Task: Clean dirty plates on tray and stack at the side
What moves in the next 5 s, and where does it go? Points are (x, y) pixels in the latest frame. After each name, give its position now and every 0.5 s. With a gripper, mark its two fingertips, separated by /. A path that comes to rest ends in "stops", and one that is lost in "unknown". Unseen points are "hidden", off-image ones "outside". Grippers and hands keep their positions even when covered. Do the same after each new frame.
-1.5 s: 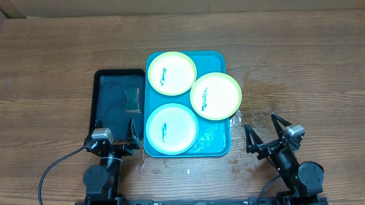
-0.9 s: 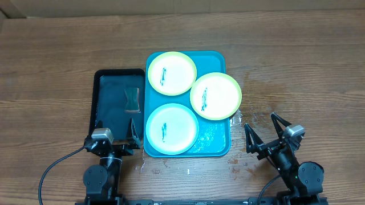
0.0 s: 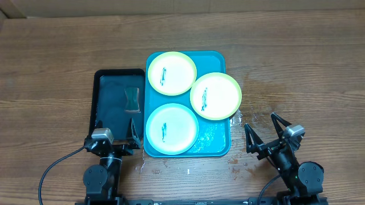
green sponge: (132, 100) (132, 100) (132, 100) (132, 100) (132, 100) (132, 100) (132, 100) (132, 101) (132, 105) (128, 89) (145, 94)
robot's left gripper: (102, 122)/(130, 119) (111, 118)/(138, 120) (108, 110)/(138, 110) (111, 110)/(140, 103) (121, 119)/(139, 114) (116, 103)/(131, 97) (135, 106)/(135, 106) (128, 98)/(140, 96) (133, 101)/(134, 101) (127, 80)/(128, 80) (147, 85)/(147, 84)
robot's right gripper: (246, 124)/(271, 114) (241, 129)/(264, 115) (250, 119)/(277, 107) (236, 100)/(259, 95) (221, 117)/(246, 116) (211, 117)/(228, 115) (214, 116)/(227, 116) (215, 116)/(228, 115) (221, 111)/(232, 113) (210, 112)/(216, 113) (194, 130)/(201, 130)

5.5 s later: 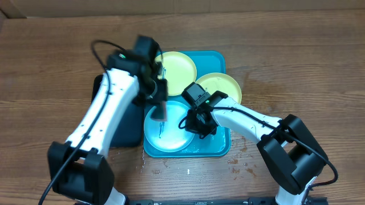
light blue plate: (170, 126) (170, 125) (170, 124) (170, 124) (169, 124) (169, 123) (169, 123) (168, 123) (168, 123) (168, 123) (153, 115)
green sponge: (159, 110) (169, 126) (161, 124) (176, 128) (160, 135) (162, 126) (175, 127) (166, 131) (143, 124) (124, 117) (122, 124)
robot's left gripper: (160, 102)/(160, 102) (166, 121)/(166, 121) (156, 117)/(156, 117) (182, 125)/(182, 125) (156, 133)/(156, 133) (151, 121)/(151, 121) (188, 122)/(188, 122) (151, 129)/(151, 129) (148, 112)/(148, 112) (115, 114)/(118, 113) (112, 116)/(125, 110)

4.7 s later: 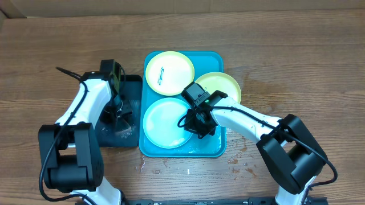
light blue plate: (168, 123) (142, 110) (116, 96) (96, 92) (93, 96) (141, 81) (248, 51) (271, 103) (262, 108) stops
robot's left gripper: (114, 122)/(125, 117) (104, 103)/(123, 94) (84, 96)/(117, 82) (79, 99)/(112, 85) (81, 100)/(114, 86) stops
robot's right gripper: (194, 131)/(195, 131) (197, 110)/(197, 110) (143, 81)/(144, 81) (131, 78)/(131, 78) (124, 85)/(124, 85) (159, 77)/(159, 77) (271, 68)/(271, 68) (289, 123)/(289, 124) (265, 116)/(279, 126) (236, 92)/(248, 94) (241, 103)/(241, 103)

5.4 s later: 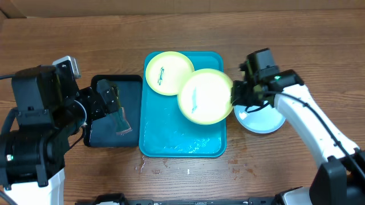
yellow plate: (206, 96) (179, 121) (178, 122) (178, 122) (178, 122) (178, 122) (178, 122) (178, 122) (178, 122) (177, 121) (175, 119)
green sponge: (121, 122) (121, 122) (121, 122) (121, 122) (122, 123) (122, 123) (120, 118) (130, 112) (151, 104) (168, 107) (168, 120)
robot's left gripper: (83, 101)/(116, 88) (95, 112)/(122, 100) (105, 115)/(123, 107) (118, 117)/(122, 115) (111, 113)/(122, 108) (120, 122)/(120, 122) (114, 103)/(114, 102) (117, 121)/(117, 121) (134, 85)/(134, 85) (172, 102)/(172, 102) (173, 118)/(174, 118)
robot's right gripper: (233, 99)/(233, 99) (204, 121)/(207, 121) (206, 102)/(218, 102) (209, 107)/(222, 106) (209, 108)/(222, 107) (209, 108)/(222, 107) (215, 102)/(225, 103) (208, 105)/(217, 107) (201, 116)/(209, 116) (202, 121)/(203, 122) (201, 122)/(201, 122)

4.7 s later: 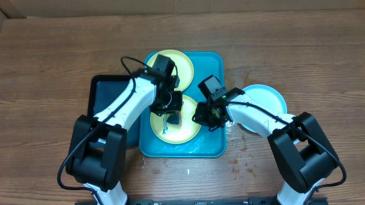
yellow plate: (176, 119) (175, 119) (174, 116) (174, 117) (174, 117) (173, 117) (173, 117) (172, 115) (158, 105) (113, 99) (95, 102)
green sponge: (174, 117) (162, 122) (161, 116) (172, 125) (167, 126) (154, 118) (138, 114) (120, 123) (119, 122) (119, 122) hidden
robot's left gripper: (176, 111)/(176, 111) (158, 118)/(158, 118) (164, 110)/(164, 110) (190, 124)/(190, 124) (151, 119)/(151, 119) (161, 117)/(161, 117) (122, 103)/(122, 103) (109, 118)/(122, 113) (92, 80)/(113, 70) (67, 95)/(105, 82) (65, 102)/(104, 89)
robot's right gripper: (201, 122)/(201, 122) (200, 123)/(200, 123) (200, 123)/(200, 123) (200, 123)/(200, 123) (200, 123)/(200, 123) (199, 124)/(199, 124) (199, 124)/(199, 124) (201, 126)/(201, 126) (179, 88)/(179, 88) (137, 82)/(137, 82) (127, 96)/(127, 96)

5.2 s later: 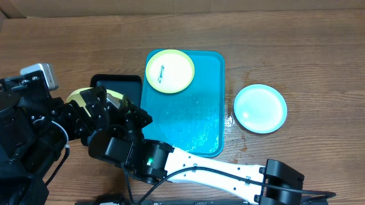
yellow plate: (94, 105) (99, 102) (121, 89) (197, 61) (263, 94) (261, 108) stops
yellow plate: (170, 71) (170, 71) (170, 71) (170, 71) (170, 71) (170, 71) (170, 71) (173, 79) (177, 89) (179, 99) (177, 109)
robot's left gripper: (65, 102)/(104, 89) (65, 102)/(104, 89) (66, 102)/(104, 89) (65, 102)/(104, 89) (66, 102)/(104, 89) (66, 102)/(104, 89) (66, 102)/(104, 89) (66, 102)/(104, 89) (65, 102)/(104, 89) (67, 102)/(106, 90) (89, 120)/(115, 109)
robot's right gripper: (129, 97)/(129, 97) (132, 95)/(132, 95) (148, 89)/(148, 89) (242, 64)/(242, 64) (286, 113)/(287, 113) (258, 78)/(268, 81) (185, 47)/(203, 44) (194, 73)/(195, 72) (207, 84)/(207, 84) (205, 107)/(205, 107) (203, 96)/(213, 96)

